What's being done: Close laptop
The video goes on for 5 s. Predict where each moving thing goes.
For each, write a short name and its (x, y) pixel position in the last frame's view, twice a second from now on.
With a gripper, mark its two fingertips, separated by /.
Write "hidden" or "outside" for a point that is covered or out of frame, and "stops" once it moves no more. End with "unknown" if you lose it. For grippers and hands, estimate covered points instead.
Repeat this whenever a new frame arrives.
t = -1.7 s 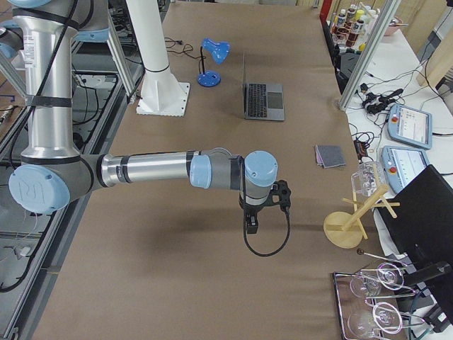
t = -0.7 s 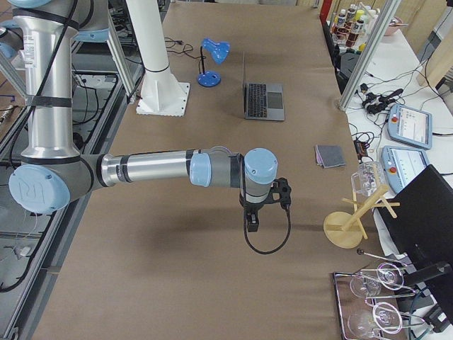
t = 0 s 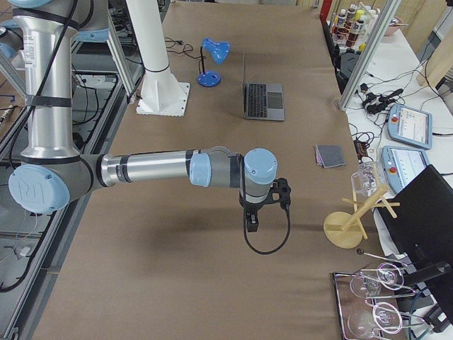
robot's left gripper: outside outside outside outside/(270, 3) (271, 21)/(273, 25) (256, 39)/(258, 41) (239, 53)/(239, 53) (233, 61)/(233, 61) (229, 65)/(229, 65) (231, 70)/(231, 70) (233, 70)/(233, 70)
robot's right gripper: (247, 201)/(250, 226) (247, 201)/(250, 226) (249, 199)/(252, 224) (277, 172)/(279, 195) (282, 135)/(284, 154) (263, 115)/(263, 129) (242, 112)/(242, 117) (232, 109)/(232, 109) (225, 98)/(225, 98) (226, 93)/(226, 93) (238, 89)/(238, 89)

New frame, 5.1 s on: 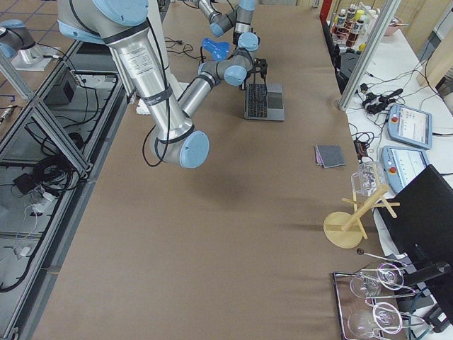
robot's left gripper: (234, 70)/(234, 70) (248, 67)/(248, 67) (262, 74)/(262, 74) (267, 81)/(268, 81) (269, 85)/(269, 85) (270, 87)/(270, 87) (269, 89)/(269, 89) (270, 90)/(270, 90) (273, 85)/(273, 85) (278, 69)/(283, 71) (284, 36)/(291, 37)
robot's right gripper: (240, 88)/(240, 88) (249, 87)/(249, 87) (259, 93)/(259, 93) (268, 98)/(268, 98) (272, 107)/(272, 107) (274, 104)/(274, 104) (282, 94)/(282, 94) (289, 89)/(289, 89) (294, 87)/(293, 98) (301, 94)/(299, 113) (290, 137)/(289, 158)

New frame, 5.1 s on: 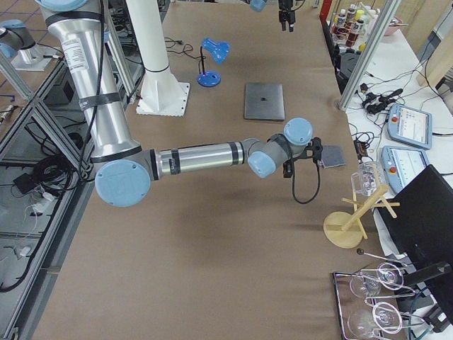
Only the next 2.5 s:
robot's left gripper: (284, 31)/(291, 32) (285, 9)/(290, 11) outside/(277, 2) outside/(263, 4) stops
robot's right gripper: (286, 149)/(286, 170) (278, 209)/(286, 231) (279, 209)/(288, 232) (270, 202)/(276, 225) stops

